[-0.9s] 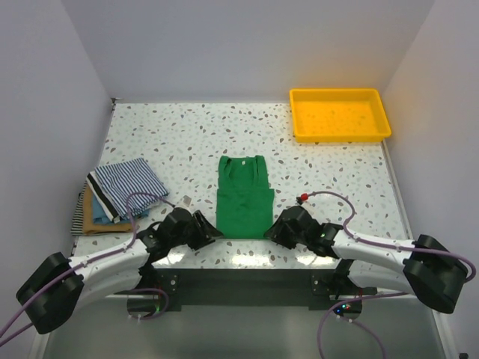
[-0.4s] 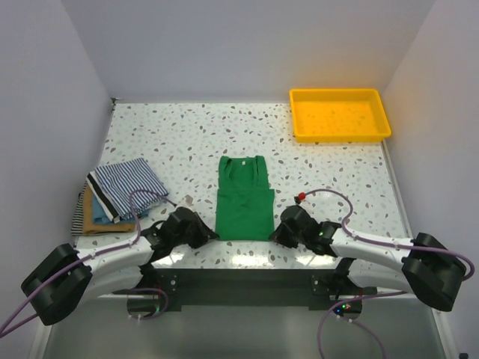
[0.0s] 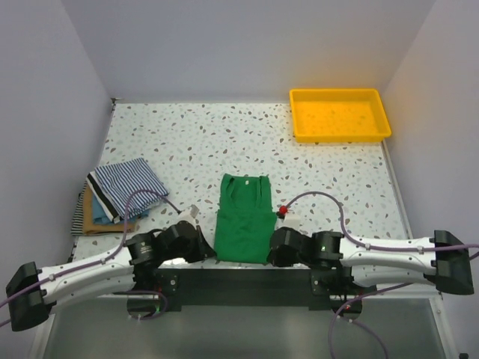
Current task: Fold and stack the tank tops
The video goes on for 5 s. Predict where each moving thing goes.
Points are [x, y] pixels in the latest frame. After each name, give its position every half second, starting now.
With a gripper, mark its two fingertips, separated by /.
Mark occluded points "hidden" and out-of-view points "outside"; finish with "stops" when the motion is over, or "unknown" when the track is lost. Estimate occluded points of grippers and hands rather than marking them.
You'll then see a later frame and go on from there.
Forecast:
green tank top: [245, 221] [245, 208] [248, 194] [249, 188] [250, 189] [250, 195] [250, 200] [250, 200] [251, 200] [253, 200] [221, 188]
robot's left gripper: [215, 253]/[215, 253] [222, 217]/[222, 217] [225, 158]/[229, 157] [211, 157]/[219, 152] [225, 223]/[229, 221] [223, 200]/[229, 196] [219, 174]/[229, 168] [222, 195]/[233, 190] [226, 199]/[235, 196] [234, 196]/[234, 196] [200, 183]/[200, 183]
robot's right gripper: [268, 258]/[268, 258] [270, 216]/[270, 216] [274, 163]/[277, 164] [266, 164]/[281, 165] [262, 188]/[274, 186] [256, 213]/[268, 214] [242, 210]/[255, 212] [235, 207]/[246, 206] [239, 216]/[245, 215] [234, 216]/[246, 214] [229, 199]/[245, 194]

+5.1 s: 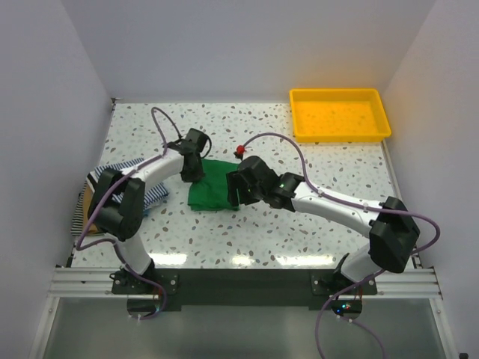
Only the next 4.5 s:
green tank top: [216, 185] [198, 175] [179, 175] [164, 172] [152, 177] [139, 181] [131, 182] [131, 182] [134, 183] [136, 183]
robot's left gripper: [195, 181]/[195, 181] [179, 166]/[179, 166] [162, 164]/[162, 164] [145, 158]/[145, 158] [127, 176]/[127, 176] [113, 185]/[113, 185] [105, 188]/[105, 188] [95, 189]/[101, 182] [90, 188]/[101, 175] [157, 150]/[173, 143]
robot's right gripper: [229, 199]/[245, 194] [226, 204]/[241, 198] [222, 205]/[237, 200] [221, 207]/[235, 202] [220, 208]/[234, 203] [220, 210]/[234, 204] [219, 210]/[233, 205] [219, 210]/[232, 205] [219, 210]/[232, 205] [227, 199]/[243, 195]

